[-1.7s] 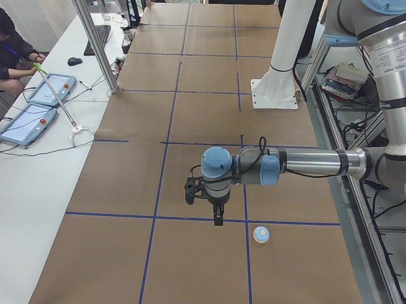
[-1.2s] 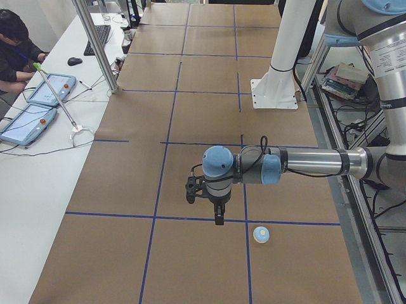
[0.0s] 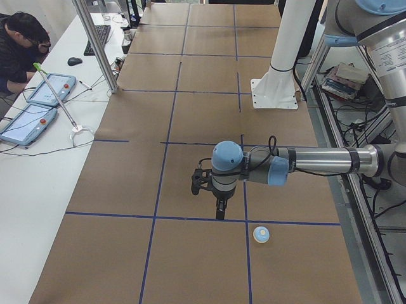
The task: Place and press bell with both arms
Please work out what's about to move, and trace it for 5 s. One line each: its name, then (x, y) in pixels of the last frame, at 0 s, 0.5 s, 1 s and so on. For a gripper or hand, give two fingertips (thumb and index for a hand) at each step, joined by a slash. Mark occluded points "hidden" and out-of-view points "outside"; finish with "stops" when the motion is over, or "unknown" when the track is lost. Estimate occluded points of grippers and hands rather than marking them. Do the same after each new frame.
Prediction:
small blue and white bell: (261, 234) (261, 234) (261, 234) (261, 234) (261, 234) (261, 234) (261, 234) (261, 235) (260, 235) (243, 214) (223, 188)
hand on the right: (41, 45)/(46, 43) (41, 45)/(46, 43) (40, 46)/(45, 44) (41, 46)/(45, 44) (42, 45)/(46, 43) (42, 44)/(47, 41) (42, 44)/(46, 41) (42, 44)/(46, 41) (42, 44)/(46, 41) (43, 41)/(47, 37) (44, 39)/(47, 33)
robot's left gripper: (220, 216)/(223, 195) (237, 237)/(240, 215) (249, 244)/(252, 223) (255, 243)/(259, 222) (257, 240)/(261, 220) (257, 243)/(262, 224) (258, 246)/(263, 227) (257, 247)/(262, 229) (256, 242)/(260, 229) (241, 223)/(245, 210) (220, 196)/(222, 183)

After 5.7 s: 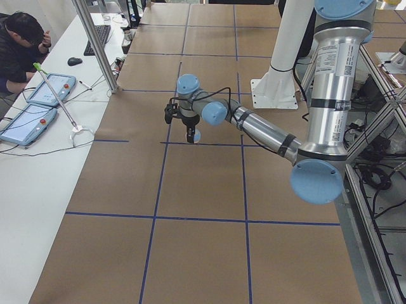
small blue and white bell: (193, 136) (194, 116) (193, 101) (189, 97) (186, 93) stops
robot's left gripper: (192, 144)/(193, 133) (193, 111)/(193, 102) (191, 97)/(190, 90) (188, 93)/(187, 87) (187, 94)/(186, 86) (184, 90)/(184, 80) (173, 103)/(177, 93) (161, 140)/(169, 128) (167, 192)/(175, 173) (189, 224)/(194, 201) (190, 224)/(195, 201)
robot's right gripper: (212, 5)/outside (212, 5)/outside (212, 5)/(211, 0) (212, 5)/(211, 0) (212, 5)/(211, 0) (212, 5)/(211, 0) (211, 6)/(209, 1) (205, 9)/(204, 4) (198, 18)/(197, 14) (196, 34)/(196, 30) (195, 62)/(196, 56)

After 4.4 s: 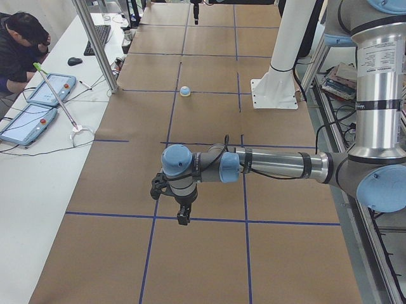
robot's left gripper: (186, 221)/(192, 198) (190, 224)/(195, 202) (190, 224)/(195, 201) (190, 224)/(195, 201) (190, 224)/(195, 201) (190, 224)/(195, 201) (191, 225)/(196, 202) (191, 225)/(196, 203) (191, 224)/(196, 202) (194, 226)/(199, 203) (194, 226)/(199, 203)
robot's right gripper: (196, 29)/(196, 24) (196, 55)/(197, 49) (188, 80)/(190, 74) (184, 88)/(184, 88) (184, 89)/(184, 89) (185, 90)/(185, 90) (179, 83)/(179, 83) (166, 64)/(168, 58) (171, 40)/(170, 34) (191, 19)/(190, 14) (205, 13)/(204, 8)

